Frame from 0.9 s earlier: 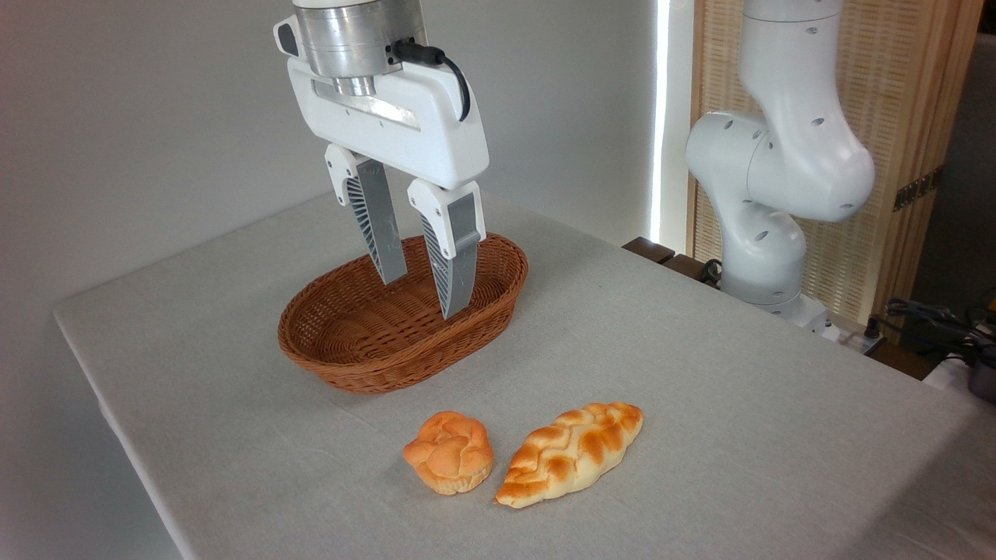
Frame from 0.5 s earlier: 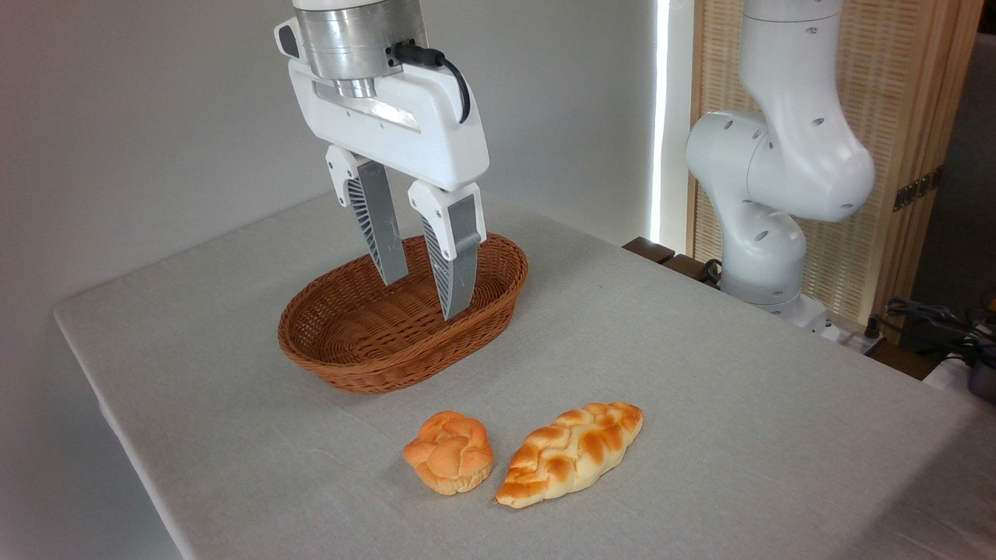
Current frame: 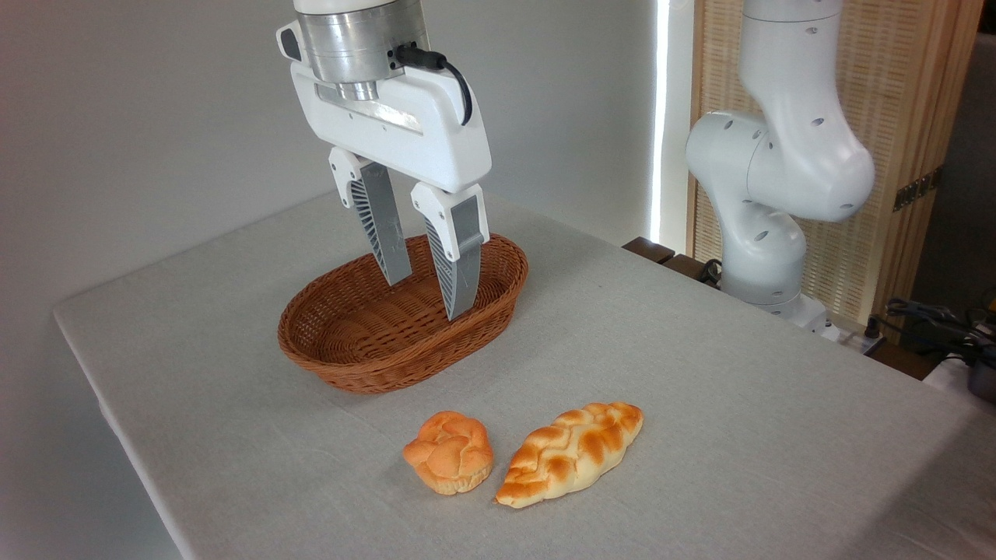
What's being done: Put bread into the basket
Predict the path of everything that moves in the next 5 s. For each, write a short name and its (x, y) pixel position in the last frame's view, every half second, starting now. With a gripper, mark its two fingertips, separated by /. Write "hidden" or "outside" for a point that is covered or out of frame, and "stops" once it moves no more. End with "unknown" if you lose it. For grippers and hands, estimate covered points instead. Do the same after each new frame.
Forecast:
round orange bread bun: (450, 453) (450, 453) (450, 453) (444, 449) (440, 446) (428, 432) (394, 389) (359, 346) (348, 336) stops
robot gripper: (398, 282)/(458, 317) (407, 338)/(464, 376) (416, 395)/(470, 435) (418, 434)/(472, 481) (418, 440)/(467, 491) (413, 428)/(448, 466) (382, 387)/(409, 415) (351, 345)/(370, 363) (333, 331)/(364, 352) (347, 318)/(386, 347) (359, 302)/(400, 340)

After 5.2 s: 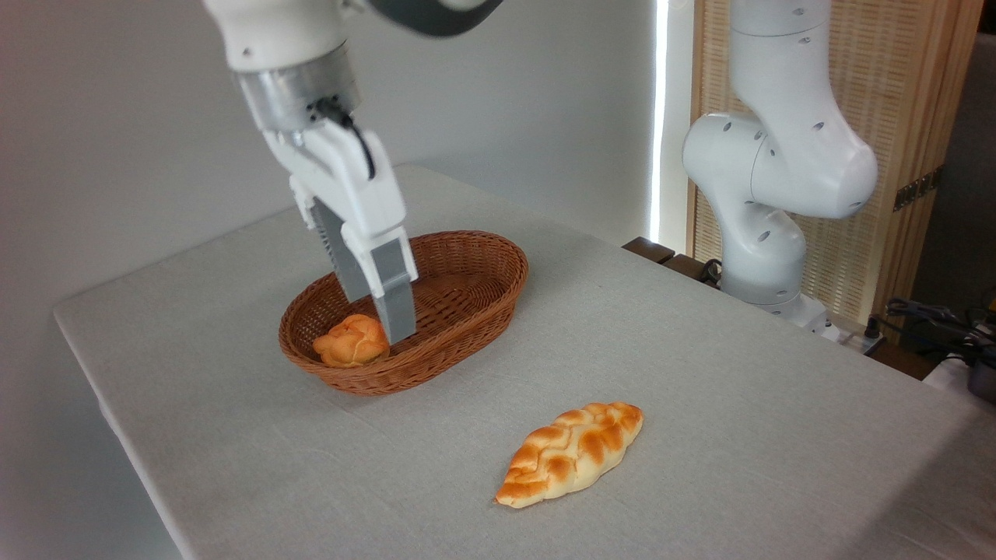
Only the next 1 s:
robot gripper: (358, 299)/(401, 341) (370, 292)/(418, 331) (383, 285)/(434, 320)

